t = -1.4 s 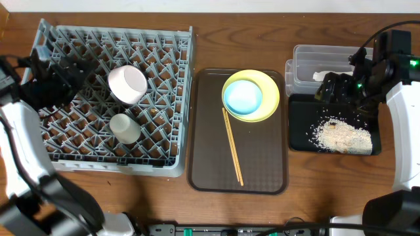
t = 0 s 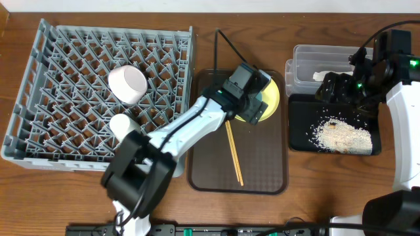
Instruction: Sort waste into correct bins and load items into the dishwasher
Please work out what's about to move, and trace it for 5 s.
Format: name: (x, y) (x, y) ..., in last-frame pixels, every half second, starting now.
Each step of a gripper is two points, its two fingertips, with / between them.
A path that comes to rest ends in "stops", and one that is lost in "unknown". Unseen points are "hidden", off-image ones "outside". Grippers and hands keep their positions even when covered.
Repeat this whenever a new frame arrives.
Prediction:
light blue bowl: (243, 97) hidden hidden hidden (178, 42) (169, 49) (160, 55) (156, 59) (155, 64) (154, 68) (154, 68)
yellow plate: (251, 96) (247, 96) (244, 97) stops
robot's left gripper: (242, 93)/(262, 109) (246, 111)/(252, 116) (251, 105)/(252, 106) (223, 64)/(225, 64) (184, 38)/(185, 38) (167, 44)/(167, 43) (155, 45)/(155, 45) (143, 55)/(145, 49) (139, 63)/(143, 50) (125, 51)/(133, 37) (149, 73)/(170, 62)

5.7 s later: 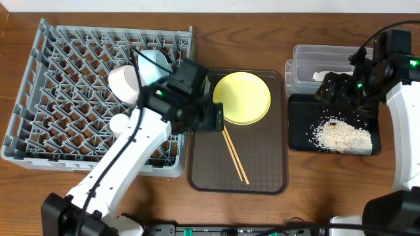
wooden chopstick: (228, 146) (228, 146) (228, 146) (228, 146) (228, 146) (228, 146) (226, 146) (219, 147) (216, 148) stops
robot's left gripper: (194, 125)/(223, 124) (192, 141)/(220, 136) (192, 141)/(220, 135) (192, 141)/(220, 134) (200, 144)/(228, 140) (205, 148)/(232, 145) (205, 151)/(231, 149) (212, 150)/(222, 149) stops

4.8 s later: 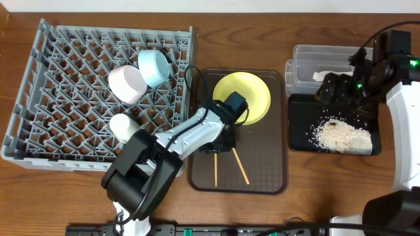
wooden chopstick: (216, 148) (216, 148) (208, 139) (189, 118) (176, 106) (174, 113) (173, 116) stops
robot's left gripper: (214, 149)/(222, 148) (216, 148)/(219, 148) (211, 139)/(212, 139) (193, 114)/(194, 114) (177, 99)/(179, 100) (166, 98)/(180, 101) (176, 99)/(195, 98) (212, 129)/(233, 128) (222, 139)/(242, 136) (224, 149)/(236, 148) (229, 149)/(230, 149)

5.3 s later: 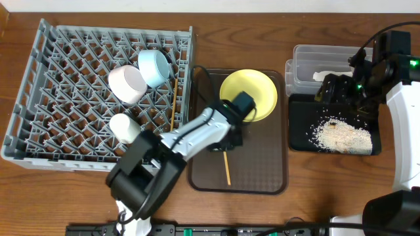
yellow plate: (248, 95) (248, 95) (248, 95) (248, 95) (248, 95) (248, 95) (248, 95) (241, 99) (232, 105) (226, 104) (228, 78)
wooden chopstick: (224, 147) (201, 110) (182, 101) (175, 106) (174, 111) (173, 114) (173, 114) (173, 114) (173, 114) (173, 114) hidden
robot's left gripper: (224, 145)/(226, 145) (205, 107)/(207, 107) (178, 92)/(180, 92) (167, 91)/(186, 94) (176, 82)/(198, 86) (232, 78)/(252, 91) (242, 109)/(257, 123) (239, 121)/(247, 129) (246, 129)/(248, 131) (246, 129)/(247, 130) (254, 104)/(255, 105)

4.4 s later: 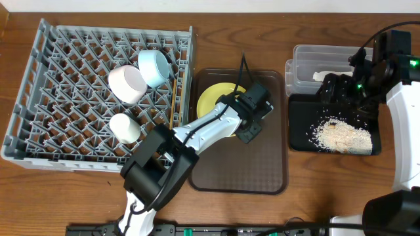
yellow plate: (225, 109) (228, 83) (214, 66) (183, 65) (182, 72) (181, 76) stops
robot's left gripper: (246, 129)/(247, 130) (254, 110)/(255, 111) (219, 70)/(221, 71) (190, 56)/(191, 56) (181, 59)/(182, 58) (165, 62)/(184, 56) (138, 103)/(166, 99) (124, 121)/(155, 118) (119, 138)/(155, 137) stops
robot's right gripper: (317, 97)/(349, 108) (317, 97)/(349, 108) (317, 97)/(349, 108) (317, 97)/(349, 109) (317, 98)/(349, 109) (317, 98)/(349, 109) (317, 73)/(349, 81) (317, 96)/(351, 102) (324, 115)/(361, 120) (322, 122)/(360, 128) (323, 120)/(361, 126)

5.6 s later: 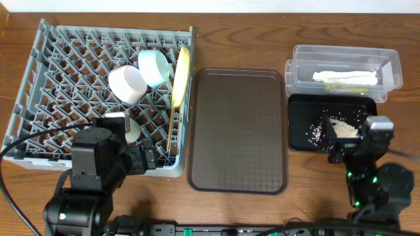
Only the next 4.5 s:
robot's right gripper: (324, 116)/(365, 117) (320, 125)/(360, 124) (308, 135)/(344, 133) stops

